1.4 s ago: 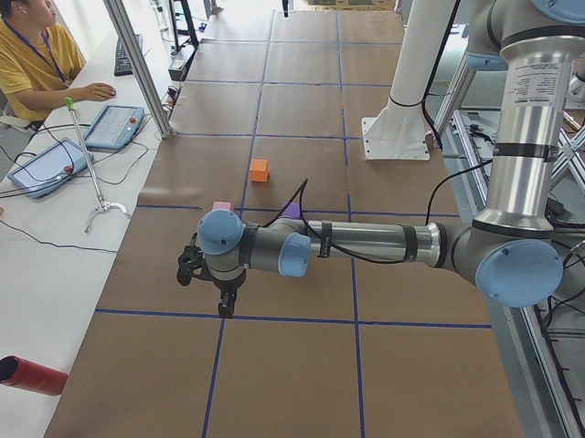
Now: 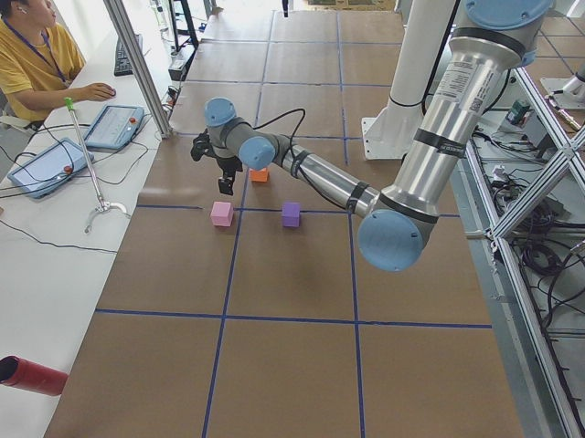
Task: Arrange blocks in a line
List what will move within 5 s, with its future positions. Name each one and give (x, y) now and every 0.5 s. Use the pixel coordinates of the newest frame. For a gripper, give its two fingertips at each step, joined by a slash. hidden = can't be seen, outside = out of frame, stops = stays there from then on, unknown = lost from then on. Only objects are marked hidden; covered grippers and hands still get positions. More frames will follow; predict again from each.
orange block: (259, 171) (259, 171) (259, 171) (259, 171) (259, 183) (259, 198) (259, 213) stops
left gripper: (225, 193)/(229, 194) (242, 180)/(244, 178) (255, 172)/(256, 167) (259, 177)/(260, 169) (259, 191)/(260, 183) (259, 206)/(260, 198) (259, 221)/(260, 213) (239, 225)/(242, 220) (227, 270)/(232, 267) (226, 316)/(231, 312) (231, 324)/(236, 319)

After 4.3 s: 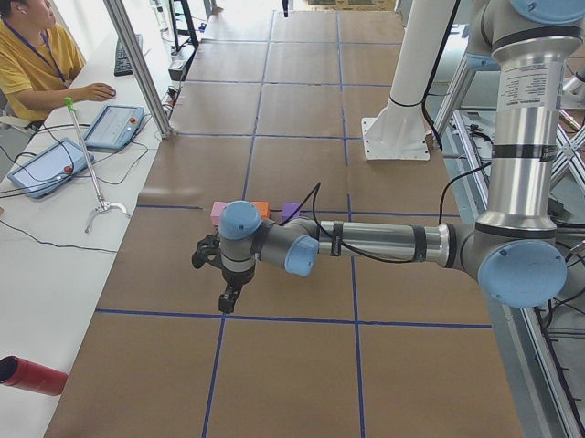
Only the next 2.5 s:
left gripper: (224, 313)/(229, 309) (229, 320)/(234, 316) (232, 325)/(237, 320) (231, 322)/(237, 317) stops

